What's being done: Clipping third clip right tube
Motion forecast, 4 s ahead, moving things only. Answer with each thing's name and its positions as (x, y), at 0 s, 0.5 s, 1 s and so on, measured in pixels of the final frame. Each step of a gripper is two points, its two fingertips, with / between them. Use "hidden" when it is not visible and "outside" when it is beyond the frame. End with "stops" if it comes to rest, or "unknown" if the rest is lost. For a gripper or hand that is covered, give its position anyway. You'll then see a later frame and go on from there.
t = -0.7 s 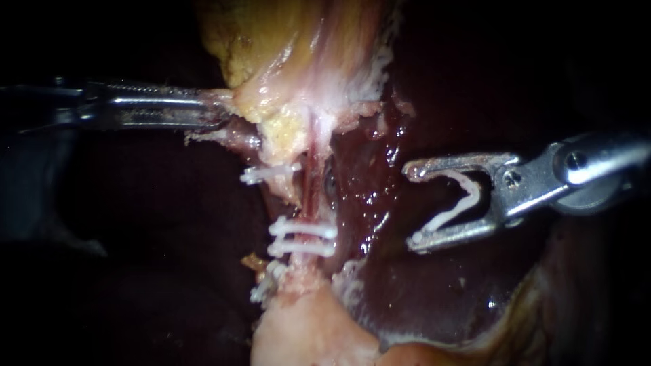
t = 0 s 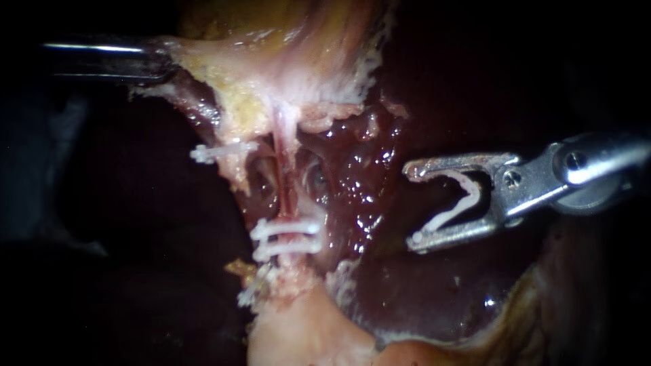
white surgical clip: (449, 199) (404, 195) (360, 190) (321, 179) (293, 166) (282, 155) stops
right gripper: (405, 171)/(409, 245) (365, 169)/(364, 239) (324, 167)/(319, 232) (294, 156)/(277, 217) (270, 145)/(246, 202) (254, 136)/(230, 189) (244, 138)/(227, 191) (237, 146)/(224, 174) (237, 151)/(231, 164)

